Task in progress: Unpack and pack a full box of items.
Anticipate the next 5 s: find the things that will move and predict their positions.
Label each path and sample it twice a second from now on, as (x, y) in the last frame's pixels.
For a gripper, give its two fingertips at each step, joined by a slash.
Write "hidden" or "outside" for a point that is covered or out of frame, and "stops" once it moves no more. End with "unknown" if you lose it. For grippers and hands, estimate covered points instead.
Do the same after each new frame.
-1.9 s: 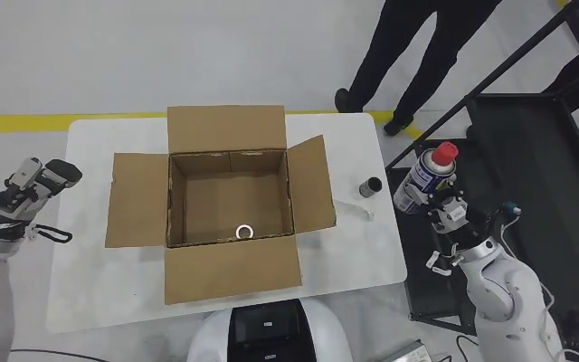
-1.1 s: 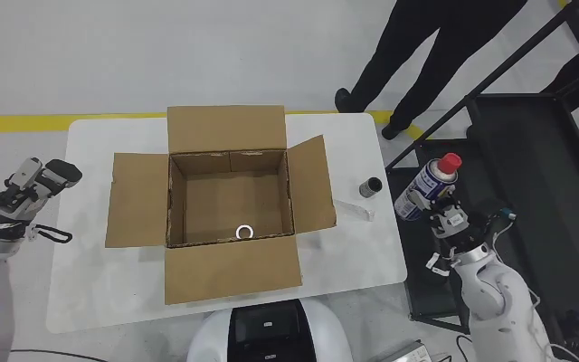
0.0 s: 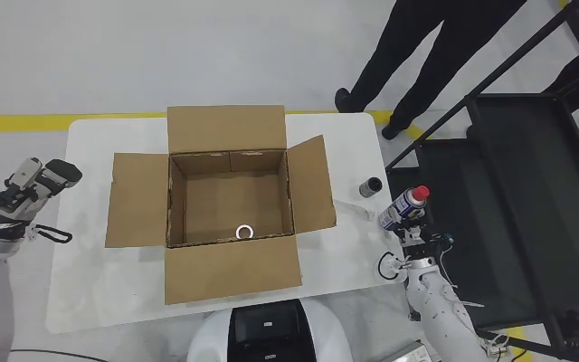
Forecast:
robot's right gripper: (391, 205)/(412, 202) (385, 202)/(405, 199) (387, 204)/(407, 201) (378, 211)/(408, 205) (385, 207)/(424, 197) (377, 197)/(423, 171) (303, 220)/(335, 167) (282, 232)/(309, 175) (282, 232)/(309, 175) (282, 232)/(309, 175) (245, 222)/(260, 164)

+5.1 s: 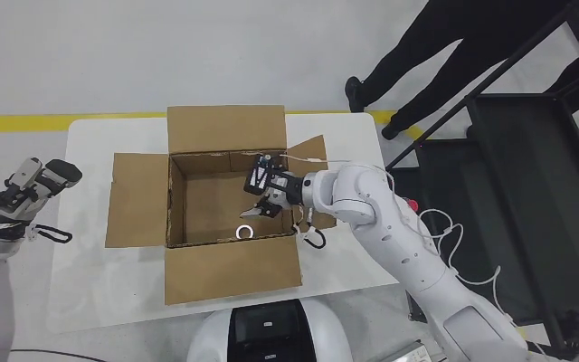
small white tape roll: (244, 233) (244, 233) (244, 233) (244, 233) (244, 233) (244, 233) (244, 233) (244, 233) (244, 233) (244, 229) (242, 221)
robot's right gripper: (241, 219)/(258, 163) (241, 219)/(258, 163) (241, 219)/(258, 163) (238, 206)/(256, 152) (239, 226)/(251, 176) (241, 229)/(250, 179) (236, 234)/(242, 185) (242, 234)/(246, 187) (242, 235)/(245, 197) (242, 231)/(243, 212) (241, 214)/(241, 213)

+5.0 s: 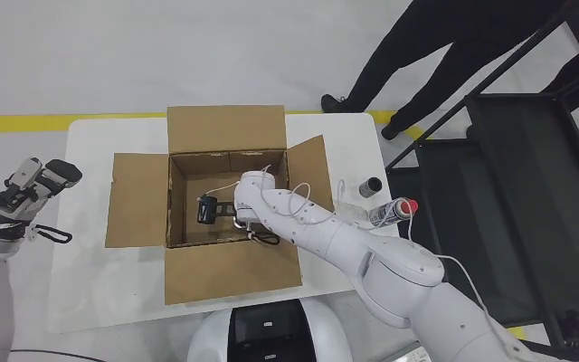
small white tape roll: (242, 221) (227, 194) (226, 190) (238, 186) (253, 183) (269, 179) (325, 215) (333, 221) (366, 235) (365, 257) (361, 262)
robot's right gripper: (241, 214)/(241, 213) (228, 187)/(228, 186) (227, 183)/(227, 182) (227, 183)/(227, 182) (216, 180)/(217, 180) (271, 171)/(271, 171) (325, 208)/(325, 207) (333, 211)/(334, 211) (368, 227)/(368, 226) (367, 254)/(367, 254) (364, 256)/(365, 255)

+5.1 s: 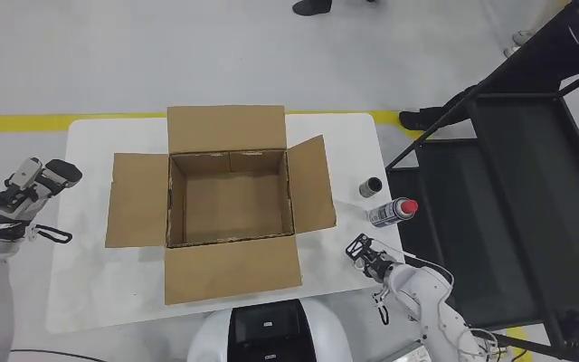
small white tape roll: (360, 262) (354, 260) (348, 258) (348, 258) (349, 258) (351, 254) (355, 225) hidden hidden hidden (223, 231)
robot's right gripper: (362, 255)/(362, 255) (348, 258)/(364, 242) (348, 271)/(381, 239) (351, 261)/(369, 244) (349, 259)/(361, 247) (353, 252)/(353, 252) (357, 207)/(358, 207) (290, 191)/(290, 190) (255, 195)/(255, 194) (234, 206)/(250, 178) (292, 204)/(335, 147)

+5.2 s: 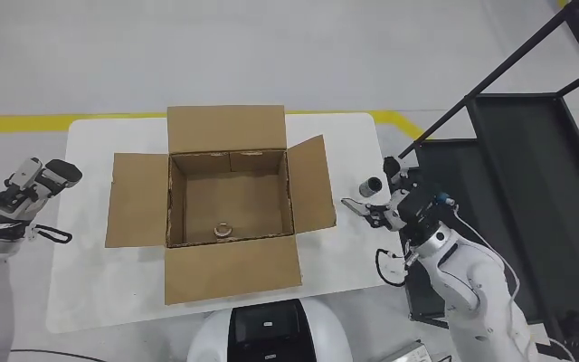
blue spray can with red cap: hidden (393, 212) (393, 212) (393, 212) (393, 212) (392, 210) (393, 208) (404, 202) (409, 186) (357, 153) (280, 180)
robot's right gripper: (340, 203)/(388, 157) (348, 208)/(395, 165) (390, 217)/(440, 194) (388, 232)/(432, 216) (376, 237)/(415, 220) (374, 225)/(413, 211) (379, 209)/(420, 199) (389, 200)/(410, 196) (405, 185)/(429, 179) (338, 158)/(365, 135) (261, 200)/(277, 170)

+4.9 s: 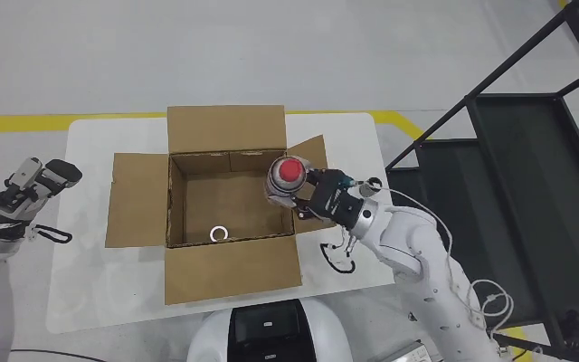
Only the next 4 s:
blue spray can with red cap: (285, 180) (262, 177) (262, 179) (249, 180) (238, 183) (232, 200) (233, 211) stops
robot's right gripper: (269, 194)/(286, 163) (256, 194)/(271, 166) (256, 194)/(271, 166) (240, 193)/(244, 165) (240, 199)/(237, 174) (213, 211)/(217, 156) (236, 207)/(262, 139) (319, 197)/(367, 149) (353, 194)/(404, 163)

